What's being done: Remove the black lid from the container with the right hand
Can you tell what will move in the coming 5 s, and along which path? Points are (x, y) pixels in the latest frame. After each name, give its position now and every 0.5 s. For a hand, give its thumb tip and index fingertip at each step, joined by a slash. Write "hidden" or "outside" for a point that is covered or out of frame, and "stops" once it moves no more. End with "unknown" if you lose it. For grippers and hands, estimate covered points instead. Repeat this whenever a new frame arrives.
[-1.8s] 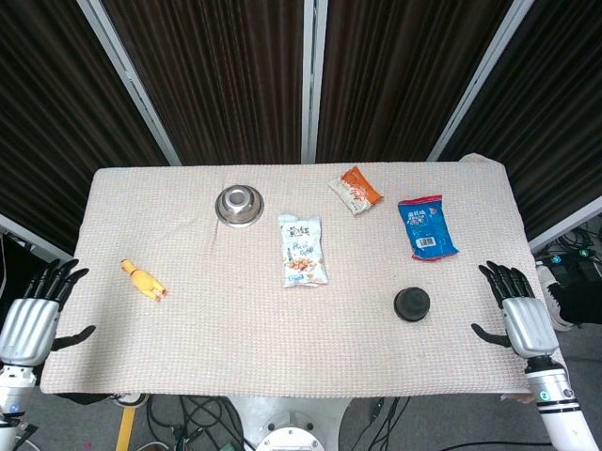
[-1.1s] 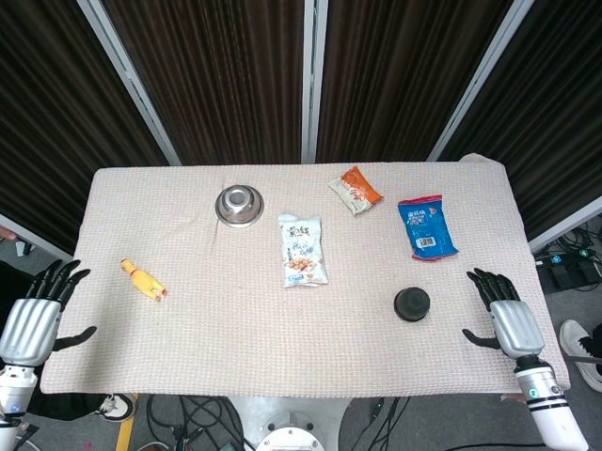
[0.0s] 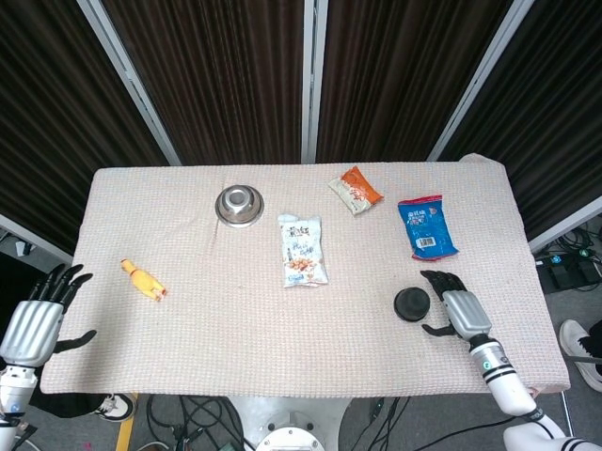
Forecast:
black dice cup lid: (412, 303) (412, 303) (412, 303) (411, 303) (411, 303) (413, 298) (420, 272) (425, 270) (426, 261) (424, 279) (383, 280)
black round base with dice: (410, 304) (410, 304) (410, 304) (410, 304) (411, 304) (412, 300) (417, 273) (423, 271) (423, 261) (422, 279) (382, 282)
right robot hand: (422, 325)/(420, 272) (417, 320)/(415, 269) (412, 322)/(407, 271) (410, 322)/(406, 271) (409, 321)/(406, 270) (410, 316)/(407, 266) (415, 293)/(426, 235) (422, 291)/(435, 234) (417, 283)/(443, 218) (422, 299)/(438, 242) (384, 301)/(391, 246)

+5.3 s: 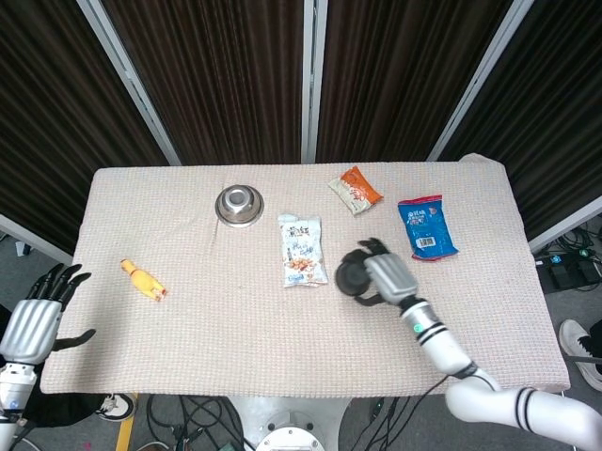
black dice cup lid: (353, 277) (363, 273) (430, 260) (363, 274) (435, 273) (398, 288) (402, 292) (403, 298) (403, 298) (403, 297) (402, 291)
black round base with dice: (352, 279) (362, 275) (428, 261) (362, 275) (433, 274) (398, 288) (401, 293) stops
right robot hand: (355, 298)/(358, 242) (365, 293)/(369, 240) (428, 280)/(441, 226) (364, 293)/(368, 239) (433, 292)/(447, 241) (399, 305)/(405, 254) (402, 309)/(409, 259) (404, 318)/(391, 268) (405, 317)/(394, 262) (402, 313)/(395, 257) (400, 306)/(394, 250)

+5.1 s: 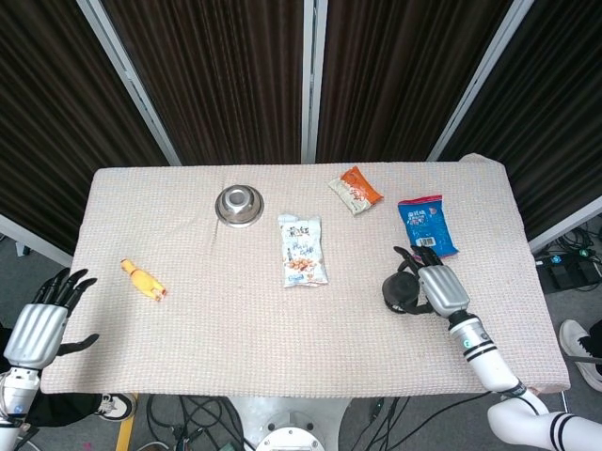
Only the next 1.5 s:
black dice cup lid: (402, 289) (438, 288) (452, 295) (449, 297)
right robot hand: (400, 304)/(394, 248) (436, 304)/(436, 246) (454, 309)/(455, 251) (454, 309)/(455, 244)

